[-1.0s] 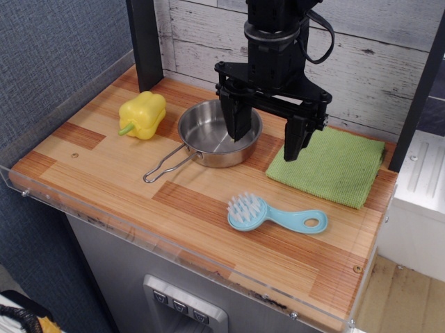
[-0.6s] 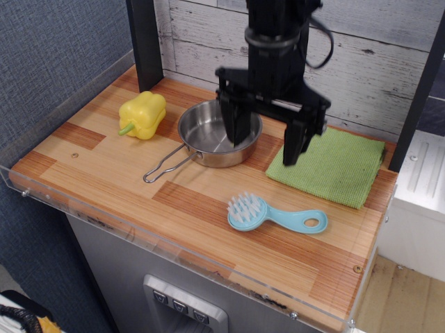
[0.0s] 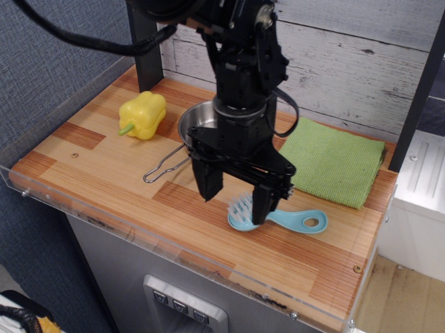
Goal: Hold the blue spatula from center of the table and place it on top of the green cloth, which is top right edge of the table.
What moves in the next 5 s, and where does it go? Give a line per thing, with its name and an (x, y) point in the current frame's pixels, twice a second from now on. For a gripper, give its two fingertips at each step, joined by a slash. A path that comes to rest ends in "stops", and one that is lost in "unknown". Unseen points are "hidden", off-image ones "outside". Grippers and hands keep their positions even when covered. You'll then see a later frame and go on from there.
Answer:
light blue brush: (273, 216) (273, 216) (273, 216) (273, 217) (277, 217) (285, 214) (299, 194) (296, 167) (292, 141) (315, 137) (337, 133)
black robot gripper: (207, 200)/(257, 224) (206, 197)/(254, 221) (218, 201)/(265, 223) (230, 209)/(277, 227) (234, 208)/(282, 227) (242, 204)/(289, 223) (253, 185)/(296, 203) (250, 161)/(292, 176) (248, 136)/(289, 148) (273, 132)/(313, 144) (296, 127)/(335, 139)

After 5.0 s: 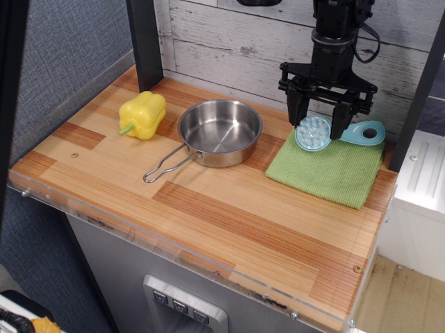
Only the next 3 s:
light blue brush: (337, 133) (331, 145) stops
black robot gripper: (296, 127)/(335, 139) (290, 138)/(329, 151) (289, 141)/(327, 154) (286, 131)/(332, 145) (293, 111)/(346, 129) (268, 128)/(323, 150) (243, 145)/(300, 170)

